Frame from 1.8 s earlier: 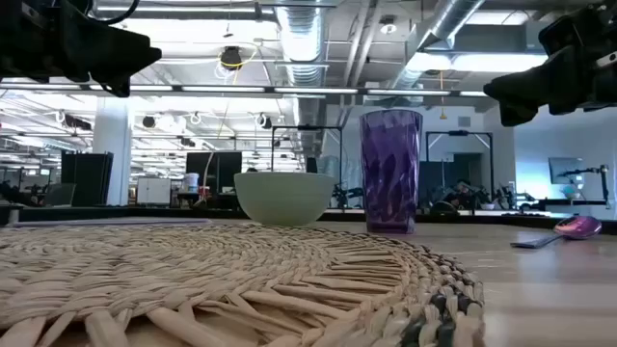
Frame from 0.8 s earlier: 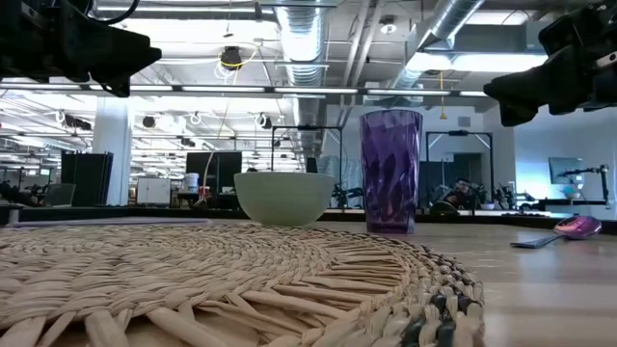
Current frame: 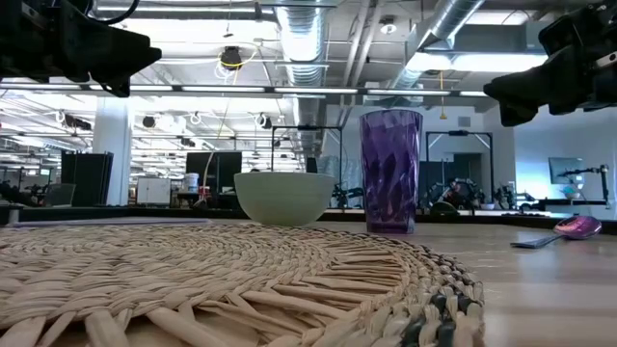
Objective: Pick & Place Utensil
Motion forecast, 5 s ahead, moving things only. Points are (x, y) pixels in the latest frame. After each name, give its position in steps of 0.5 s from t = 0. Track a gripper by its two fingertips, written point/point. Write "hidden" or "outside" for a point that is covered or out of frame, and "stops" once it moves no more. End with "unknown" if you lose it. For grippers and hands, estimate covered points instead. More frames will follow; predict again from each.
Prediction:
pale green bowl: (284, 198) (284, 198) (284, 198) (284, 198) (284, 198) (284, 198) (284, 198) (273, 198) (260, 181) (262, 140) (210, 126)
robot's left gripper: (159, 60)/(148, 51) (159, 60)/(148, 51) (159, 58)/(148, 49) (159, 51)/(148, 39) (182, 3)/outside (257, 88)/(255, 83) (263, 185)/(263, 186) (263, 186)/(263, 187) (264, 184)/(264, 185) (268, 144)/(268, 144) (166, 60)/(163, 59)
robot's right gripper: (489, 87)/(483, 91) (489, 87)/(483, 91) (490, 87)/(483, 91) (490, 87)/(483, 91) (489, 87)/(483, 91) (489, 77)/(482, 83) (489, 49)/(482, 55) (491, 17)/(485, 23) (484, 24)/(479, 30) (461, 24)/(456, 34) (443, 27)/(436, 42)

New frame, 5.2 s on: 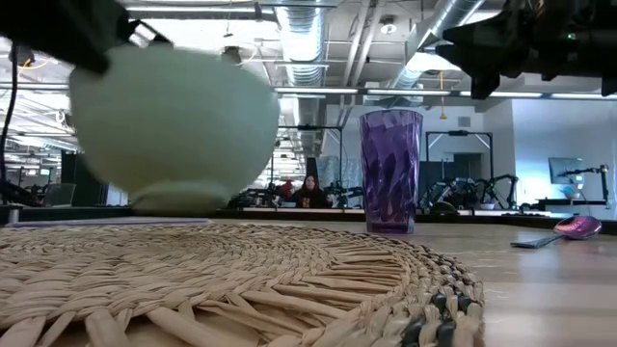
pale green bowl: (174, 127) (134, 162) (90, 143) (98, 151) (103, 159) (81, 154) stops
round woven placemat: (202, 278) (188, 278) (188, 278) (184, 277) stops
robot's left gripper: (111, 88)/(107, 86) (47, 120)/(36, 116) outside outside outside outside outside outside stops
robot's right gripper: (440, 35)/(433, 48) (438, 39)/(432, 52) (438, 39)/(432, 52) (438, 39)/(432, 52) (438, 40)/(432, 52) (438, 40)/(431, 53) (444, 24)/(436, 40) outside/(406, 1) (477, 37)/(463, 59) (573, 205)/(555, 201) (580, 244)/(560, 233)

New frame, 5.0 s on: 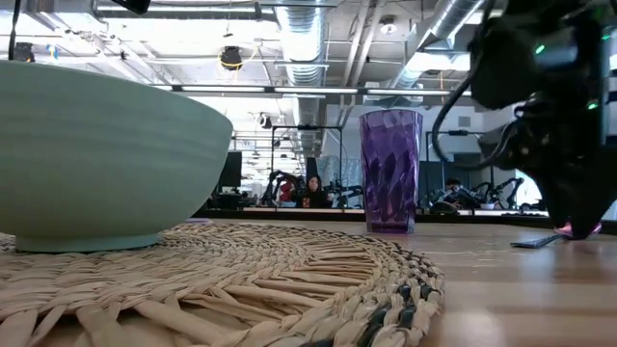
iridescent purple spoon: (562, 233) (575, 229) (588, 226) (428, 133) (269, 29) (201, 36) (220, 23) (222, 21) (202, 21) (176, 18) (150, 15)
robot's right gripper: (580, 244)/(560, 233) (578, 248)/(571, 245) (606, 238)/(604, 238) (405, 135)/(405, 136) outside (193, 18)/(193, 18) outside outside outside outside/(222, 1) outside

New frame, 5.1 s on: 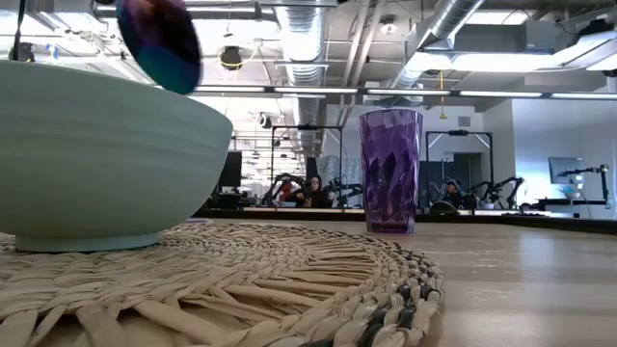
iridescent purple spoon: (145, 14) (106, 33) (67, 52) (44, 64) (45, 66) (46, 77) hidden hidden hidden hidden hidden
robot's left gripper: outside (66, 27)/(64, 26) (40, 43)/(31, 41) (42, 41)/(31, 38) (43, 37)/(31, 33) (44, 27)/(32, 22) (66, 24)/outside outside outside outside outside
robot's right gripper: outside outside outside (162, 28)/(162, 29) (177, 87)/(178, 87) (181, 94)/(181, 94) (181, 94)/(181, 94) (181, 94)/(181, 94) (181, 94)/(181, 94) (180, 92)/(180, 92) (204, 23)/(204, 23)

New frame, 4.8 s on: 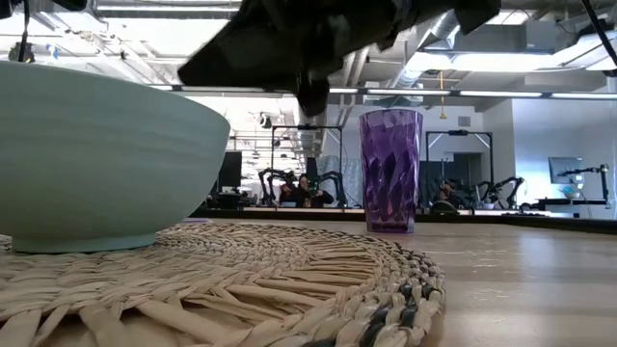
black fork: hidden hidden hidden hidden hidden hidden hidden hidden (540, 68) (466, 57) (327, 68)
robot's left gripper: outside outside outside outside outside outside outside outside outside outside (162, 50)/(139, 41)
robot's right gripper: (181, 74)/(181, 74) (328, 66)/(328, 68) outside outside outside outside outside outside outside (401, 88)/(401, 88) (264, 81)/(265, 82)

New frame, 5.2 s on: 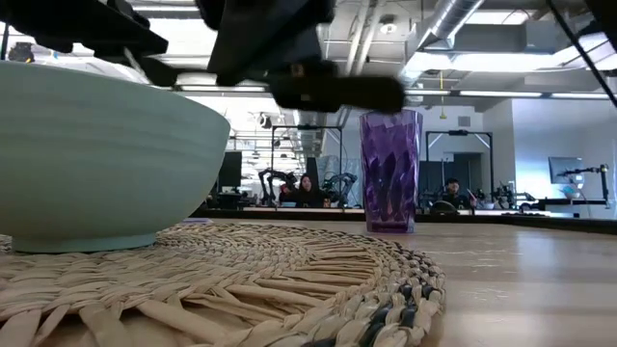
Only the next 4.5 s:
black fork: (268, 81) (264, 87) (263, 89) (264, 84) (264, 56) (258, 33) (259, 44) (262, 56) (268, 50) (275, 40)
robot's left gripper: (165, 53)/(143, 44) outside outside (175, 35)/(124, 31) (181, 65)/(147, 70) (167, 62)/(141, 65) (151, 61)/(148, 61) (156, 64)/(154, 64) (187, 41)/(187, 41) (208, 49)/(207, 49)
robot's right gripper: (220, 78)/(221, 81) (227, 78)/(228, 80) (227, 83)/(228, 86) (227, 81)/(228, 84) (230, 70)/(231, 73) (233, 35)/(234, 39) (233, 36)/(237, 46) outside/(301, 9) outside outside

